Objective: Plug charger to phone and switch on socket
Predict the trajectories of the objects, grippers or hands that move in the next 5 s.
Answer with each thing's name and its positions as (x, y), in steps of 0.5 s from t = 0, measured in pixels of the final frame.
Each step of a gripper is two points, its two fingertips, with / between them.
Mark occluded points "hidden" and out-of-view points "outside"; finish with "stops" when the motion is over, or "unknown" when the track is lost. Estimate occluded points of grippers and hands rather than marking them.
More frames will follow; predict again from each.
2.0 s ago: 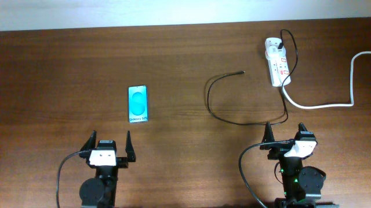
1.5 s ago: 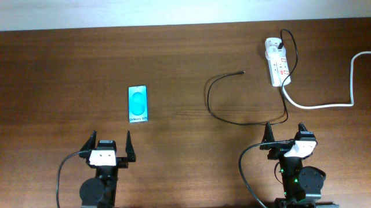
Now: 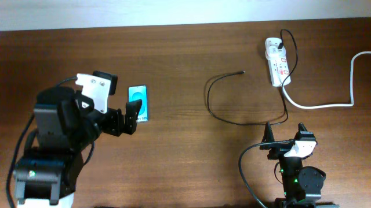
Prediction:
blue-screen Galaxy phone: (138, 104) (138, 104) (138, 104) (138, 104) (137, 104) (137, 103) (139, 98) (149, 93) (163, 95) (175, 96) (174, 94)
robot's left gripper: (106, 94)/(139, 103) (111, 90)/(140, 84) (124, 106)/(150, 103) (126, 105)/(151, 102) (129, 107)/(147, 105) (129, 108)/(147, 107) (127, 101)/(146, 99) (144, 101)/(164, 97) (164, 106)/(180, 95) (170, 104)/(183, 88) (168, 103)/(181, 88)

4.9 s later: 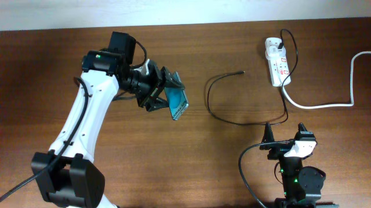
blue-screen Galaxy phone: (176, 95) (168, 90) (167, 87) (167, 84) (168, 83) (169, 83) (170, 83) (170, 82) (169, 83) (167, 86) (183, 80)
robot's left gripper: (171, 104)/(183, 87) (160, 96)/(175, 84) (158, 96)/(173, 85) (158, 92)/(173, 79) (162, 90)/(176, 77) (163, 90)/(176, 76) (163, 90)/(176, 76) (162, 89)/(175, 75) (161, 89)/(174, 75) (160, 93)/(178, 73) (141, 81)/(163, 65)
robot's right gripper: (268, 124)/(298, 125) (247, 132)/(268, 126) (231, 171)/(236, 152) (244, 133)/(264, 131) (180, 119)/(196, 108) (172, 99)/(187, 92) (168, 91)/(179, 87) (169, 88)/(171, 88) (170, 87)/(170, 87) (168, 89)/(168, 89) (187, 84)/(187, 84)

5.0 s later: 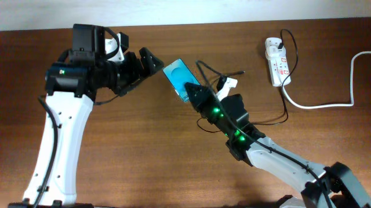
blue-screen Galaxy phone: (183, 80) (179, 76) (179, 70) (179, 70) (179, 70) (179, 67) (165, 65) (161, 73) (156, 78) stops
robot's left gripper: (141, 81)/(163, 65) (141, 83)/(160, 62) (165, 82)/(178, 59) (172, 70)/(174, 66) (173, 68)/(174, 65) (175, 64)/(176, 63) (162, 62)/(162, 62) (153, 74)/(153, 74) stops
robot's right gripper: (187, 84)/(187, 84) (183, 80)/(183, 80) (183, 75)/(183, 75) (183, 75)/(182, 75) (183, 74)/(183, 75) (187, 69)/(184, 74) (185, 72)/(182, 91) (217, 99)/(232, 117) (238, 70)/(246, 87) (235, 64)/(237, 79) (238, 67)/(239, 77)

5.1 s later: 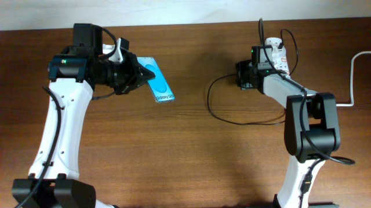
blue-screen Galaxy phone: (155, 79) (155, 79) (156, 78) (163, 76) (168, 68) (168, 58) stops
black charger cable: (256, 94) (258, 97) (264, 104) (262, 113) (253, 111) (242, 106) (239, 104) stops
robot's left gripper: (153, 76)/(153, 76) (153, 77)/(153, 76) (154, 75)/(154, 74) (164, 73)/(165, 72) (167, 64)/(168, 64) (166, 54)/(167, 54) stops
robot's right gripper: (237, 67)/(238, 77) (237, 75)/(237, 75) (232, 87)/(232, 87) (225, 137)/(225, 137) (206, 121)/(206, 120) (182, 107)/(182, 107) (180, 103)/(180, 103) stops

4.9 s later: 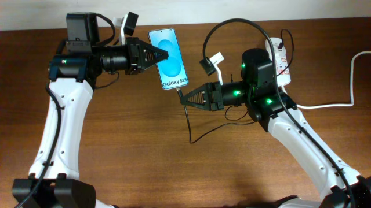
blue-screen Galaxy phone: (168, 59) (167, 58) (166, 62) (165, 64) (166, 66) (167, 65) (168, 64) (167, 65) (166, 67) stops
robot's left gripper: (166, 55)/(167, 54) (166, 54)/(166, 54) (165, 58)/(165, 58) (164, 62)/(165, 61) (165, 63)/(165, 62) (166, 61)/(167, 61) (167, 60)/(167, 60) (165, 63)/(165, 63) (166, 64)/(166, 64) (170, 65)/(170, 65) (165, 65)/(166, 65)
robot's right gripper: (182, 101)/(182, 101) (180, 100)/(180, 100) (177, 99)/(177, 99) (175, 101)/(175, 101) (175, 101)/(175, 101) (176, 100)/(177, 100) (176, 101)/(176, 101) (175, 102)/(175, 102) (174, 102)/(175, 103) (174, 100)/(178, 102) (205, 104)/(218, 109)

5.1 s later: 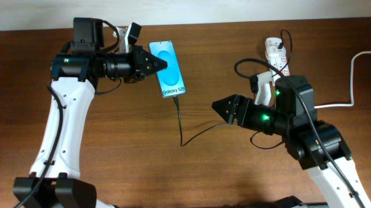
blue-screen Galaxy phone: (167, 69) (169, 83) (174, 87) (174, 87) (172, 91) (173, 94) (173, 96) (172, 98) stops
black charger cable: (236, 106) (237, 112) (233, 113) (232, 113) (230, 115) stops
robot's left gripper: (165, 65)/(166, 65) (167, 79)/(167, 79) (174, 82)/(174, 82) (175, 86)/(175, 86) (172, 87)/(172, 87) (176, 93)/(176, 92) (172, 94)/(174, 93) (169, 95)/(176, 92) (164, 98)/(174, 93) (161, 99)/(171, 94) (141, 97)/(156, 92)
robot's right gripper: (214, 105)/(229, 110) (223, 112)/(241, 118) (225, 112)/(243, 118) (225, 111)/(243, 117) (225, 111)/(243, 117) (225, 111)/(243, 117) (225, 111)/(243, 117) (225, 111)/(243, 117) (225, 111)/(243, 117) (225, 111)/(243, 117) (227, 114)/(246, 119)

